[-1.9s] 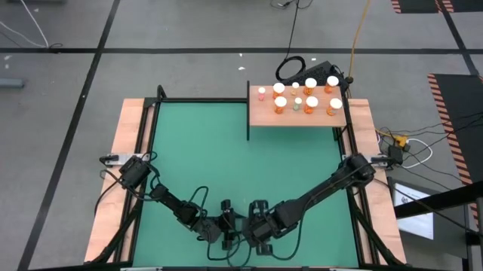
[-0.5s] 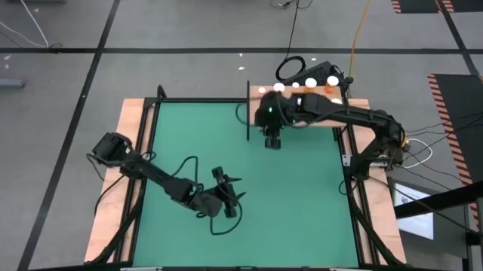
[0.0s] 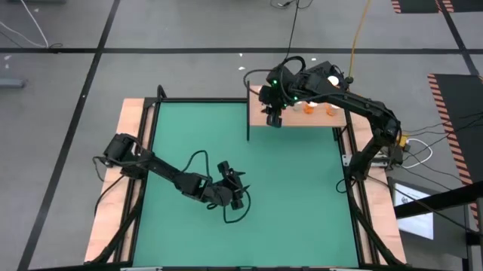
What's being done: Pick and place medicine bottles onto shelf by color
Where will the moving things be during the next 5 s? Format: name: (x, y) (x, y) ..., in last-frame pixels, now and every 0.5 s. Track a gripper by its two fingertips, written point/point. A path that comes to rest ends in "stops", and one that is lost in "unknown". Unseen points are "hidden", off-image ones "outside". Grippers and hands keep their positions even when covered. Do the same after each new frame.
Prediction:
robot's left gripper: (245, 173)/(249, 185) (246, 174)/(249, 186) (231, 166)/(236, 178) (226, 164)/(231, 176) (227, 165)/(232, 176) (227, 166)/(231, 178) (226, 168)/(231, 179) (226, 172)/(230, 184) stops
robot's right gripper: (261, 111)/(262, 106) (259, 109)/(260, 104) (259, 109)/(259, 104) (259, 107)/(259, 102) (259, 109)/(260, 103) (256, 109)/(257, 102) (254, 105)/(255, 98) (260, 127)/(260, 120) (260, 123)/(260, 120) (259, 118)/(259, 116) (259, 113)/(259, 112)

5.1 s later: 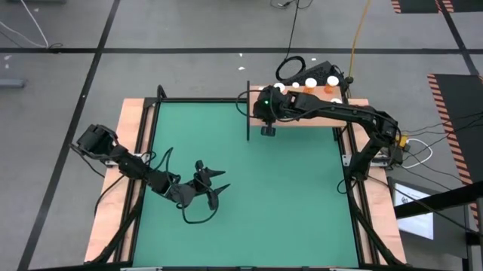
robot's left gripper: (226, 173)/(230, 185) (225, 170)/(229, 183) (215, 158)/(219, 172) (218, 152)/(221, 166) (219, 144)/(223, 158) (214, 143)/(218, 155) (212, 152)/(213, 163) (211, 156)/(211, 156) (211, 148)/(211, 148) stops
robot's right gripper: (259, 113)/(259, 112) (262, 125)/(263, 123) (271, 147)/(271, 145) (285, 160)/(285, 158) (291, 165)/(291, 163) (290, 165)/(290, 163) (291, 165)/(291, 163) (294, 169)/(294, 169) (295, 169)/(295, 169) (303, 167)/(303, 167) (304, 168)/(304, 168)

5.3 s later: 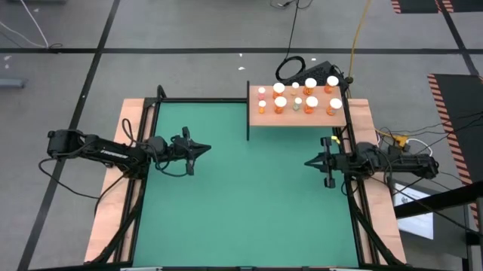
robot's left gripper: (211, 147)/(211, 148) (211, 147)/(211, 148) (211, 147)/(211, 148) (211, 147)/(211, 148) (211, 146)/(211, 147) (210, 145)/(210, 145) (203, 140)/(203, 140) (195, 141)/(195, 141) (190, 149)/(190, 149) (189, 148)/(189, 148) (190, 155)/(190, 155)

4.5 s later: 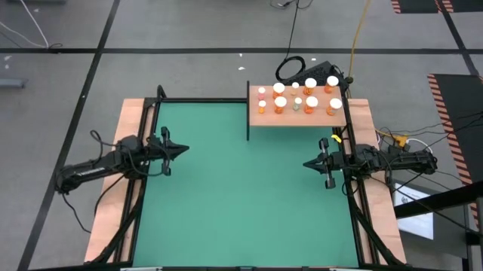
robot's left gripper: (189, 148)/(189, 148) (190, 155)/(190, 155) (190, 159)/(190, 159) stops

